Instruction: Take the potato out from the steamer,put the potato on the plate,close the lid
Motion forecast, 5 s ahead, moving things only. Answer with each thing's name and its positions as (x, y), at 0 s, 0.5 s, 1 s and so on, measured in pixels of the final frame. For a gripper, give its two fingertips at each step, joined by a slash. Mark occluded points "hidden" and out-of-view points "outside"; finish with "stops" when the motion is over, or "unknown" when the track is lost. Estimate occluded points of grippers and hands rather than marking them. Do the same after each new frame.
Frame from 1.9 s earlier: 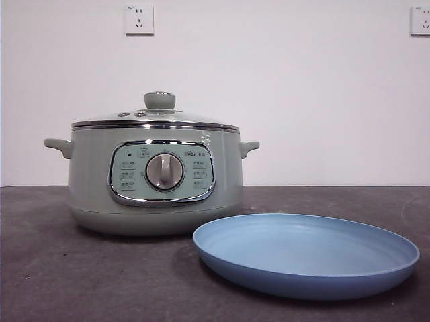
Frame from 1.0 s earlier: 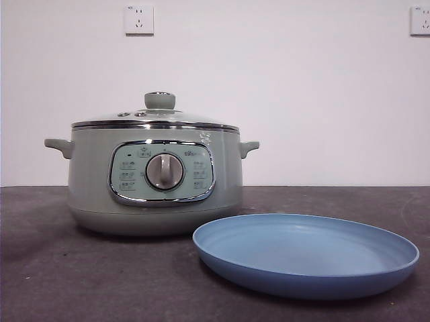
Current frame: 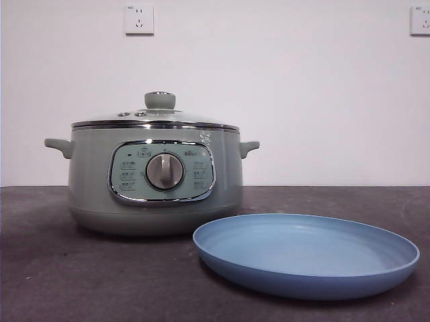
glass steamer lid with knob: (156, 116) (156, 116) (156, 116) (156, 116) (156, 116) (156, 116) (156, 116) (156, 116) (134, 73) (87, 21) hidden
left gripper: outside outside outside (97, 38)/(134, 6) (126, 81)/(164, 64) (148, 109)/(185, 103) (153, 109)/(180, 106) (154, 109)/(177, 107) (129, 59)/(154, 56) outside outside
right gripper: outside outside outside outside outside outside outside outside outside (300, 6)/(326, 28) (196, 37)/(242, 64)

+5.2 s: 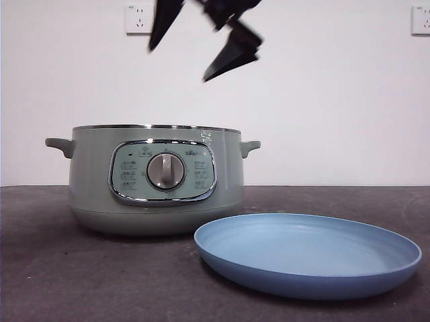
glass steamer lid with knob: hidden hidden hidden hidden hidden hidden (59, 0) (120, 47) (147, 105) (155, 112) (158, 115)
orange-brown potato: hidden hidden hidden (243, 0) (292, 60) (309, 143) (299, 222) (299, 230) stops
left gripper: outside outside outside outside outside outside outside (122, 34)/(152, 32) (144, 93)/(168, 91) (152, 104)/(177, 101) (156, 108)/(180, 106)
right gripper: (150, 52)/(204, 80) (138, 151)/(195, 153) (156, 162)/(183, 161) outside (286, 79)/(338, 68) (279, 132)/(329, 124) (269, 211)/(316, 206) (273, 134)/(340, 145) outside outside outside

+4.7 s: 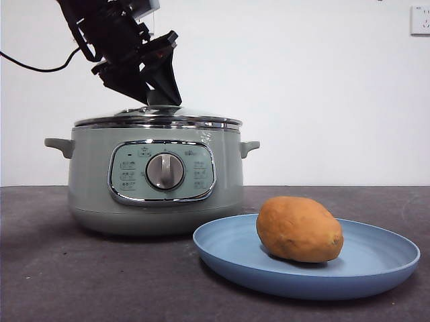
left gripper: (156, 107)/(180, 104) (155, 108)/(179, 106) (134, 64)/(175, 53) outside outside outside outside outside outside outside outside

